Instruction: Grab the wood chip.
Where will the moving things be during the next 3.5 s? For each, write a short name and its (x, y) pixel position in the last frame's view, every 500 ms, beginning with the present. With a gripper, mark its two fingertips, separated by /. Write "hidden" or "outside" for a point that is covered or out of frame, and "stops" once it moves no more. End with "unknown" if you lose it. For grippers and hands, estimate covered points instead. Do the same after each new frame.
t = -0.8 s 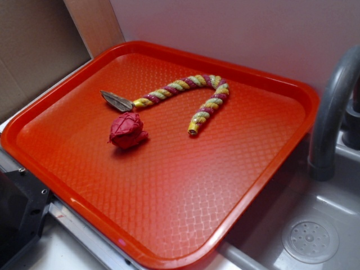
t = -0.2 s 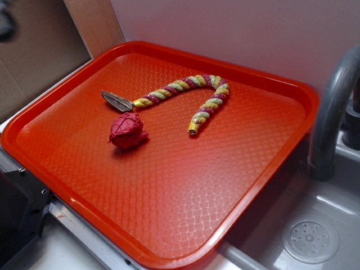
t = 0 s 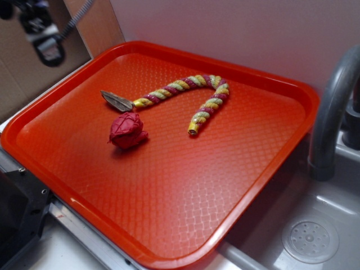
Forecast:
brown wood chip: (117, 101) (117, 101) (118, 101) (120, 101) (122, 100) (113, 94) (96, 83) (83, 75)
crumpled red paper ball: (127, 130) (127, 130) (125, 131) (121, 133) (116, 134) (111, 149) (104, 172) (99, 191)
robot's right gripper: (55, 32)/(64, 53) (106, 69)/(92, 94) (132, 89)/(116, 114) (148, 92)/(133, 118) (146, 97)/(137, 116) (145, 98)/(137, 114) (135, 96)/(131, 112) (104, 52)/(112, 63)

